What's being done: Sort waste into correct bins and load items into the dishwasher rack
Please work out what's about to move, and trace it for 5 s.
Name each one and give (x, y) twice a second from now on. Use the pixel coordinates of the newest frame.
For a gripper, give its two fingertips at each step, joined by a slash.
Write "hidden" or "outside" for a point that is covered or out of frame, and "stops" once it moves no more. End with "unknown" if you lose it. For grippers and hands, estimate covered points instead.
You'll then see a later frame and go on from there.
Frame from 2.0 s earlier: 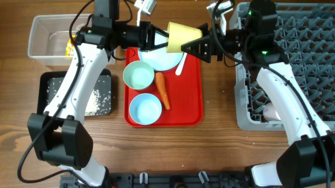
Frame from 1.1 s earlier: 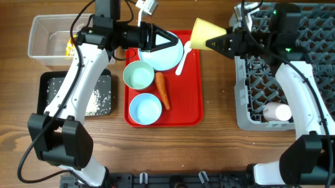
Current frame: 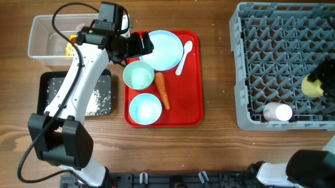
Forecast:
yellow cup: (316, 86) (314, 99) (312, 107) (309, 109) (309, 109) (309, 109) (309, 109) (309, 109) (309, 109) hidden hidden
carrot: (162, 90) (162, 90) (162, 90) (162, 90) (163, 90) (165, 90) (162, 87) (125, 83) (80, 86) (83, 91) (84, 92)
robot's left gripper: (129, 54)/(152, 47) (129, 54)/(152, 47) (129, 54)/(152, 47) (129, 54)/(152, 47) (128, 61)/(153, 57) (156, 87)/(174, 85) (160, 90)/(165, 89) (113, 66)/(119, 63) (78, 95)/(82, 88) (83, 70)/(100, 56) (104, 70)/(126, 63)
robot's right gripper: (310, 79)/(327, 93) (301, 96)/(315, 109) (308, 102)/(318, 112) (268, 53)/(296, 63) (182, 59)/(203, 60) (231, 47)/(252, 56) (231, 48)/(252, 57) (231, 48)/(253, 57) (231, 50)/(253, 59) (230, 50)/(252, 58) (146, 57)/(164, 57)

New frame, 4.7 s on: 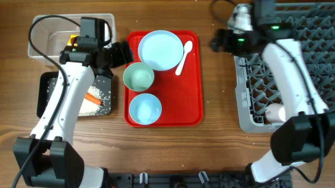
green bowl: (139, 77) (139, 77) (139, 77) hidden hidden hidden (260, 29) (265, 29) (270, 30) hidden hidden
robot's left gripper: (108, 61)/(130, 53) (92, 78)/(114, 67) (83, 90)/(105, 75) stops
robot's right gripper: (209, 44)/(231, 49) (142, 71)/(159, 72) (147, 73)/(155, 74) (153, 77)/(153, 77) (281, 9)/(281, 9) (282, 20)/(282, 20) (276, 26)/(276, 26) (277, 14)/(277, 14) (281, 23)/(281, 23) (265, 33)/(274, 27) (234, 43)/(255, 28)

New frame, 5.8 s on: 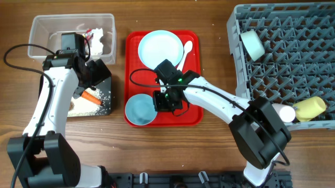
light blue bowl: (141, 109) hidden hidden (280, 68) (281, 69) (284, 70) hidden hidden (259, 85) stops
robot's right gripper: (156, 110)/(158, 110) (174, 88)/(174, 88) (243, 53)/(244, 52) (295, 58)/(295, 58) (292, 67)/(292, 67) (279, 67)/(279, 66) (239, 81)/(262, 67) (170, 53)/(194, 43) (157, 55)/(178, 47) (178, 41)/(193, 43) (176, 53)/(181, 54)

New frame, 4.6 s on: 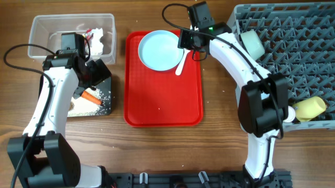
light blue plate: (161, 50) (162, 50) (163, 51) (161, 50) (166, 34) hidden (300, 31) (302, 31) (298, 35) stops
robot's right gripper: (180, 41)/(191, 43) (175, 52)/(181, 54) (180, 41)/(188, 44) (181, 50)/(184, 52) (177, 53)/(177, 53) (278, 16)/(278, 16) outside (334, 18)/(334, 18) (297, 24)/(329, 20) (191, 29)/(212, 27) (180, 50)/(200, 57)

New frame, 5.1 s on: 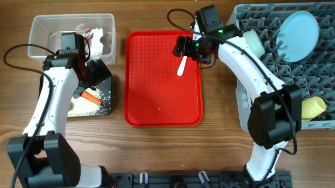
white plastic spoon: (185, 58) (185, 58) (185, 58) (180, 56) (177, 55) (193, 58) (280, 68) (304, 81) (294, 89) stops
robot's right gripper: (174, 52)/(194, 57) (178, 58)/(197, 68) (173, 58)/(186, 65) (176, 59)/(176, 59) (174, 59)/(174, 60) (183, 41)/(183, 41) (293, 50)/(294, 51) (308, 68)/(316, 95) (243, 54)/(269, 51) (245, 64)/(276, 58) (233, 99)/(260, 93)

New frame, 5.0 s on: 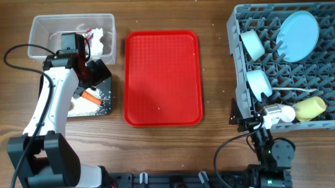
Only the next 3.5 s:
robot's left gripper: (83, 90)/(105, 75) (83, 90)/(105, 75) (80, 68)/(107, 60) (83, 100)/(108, 96) stops

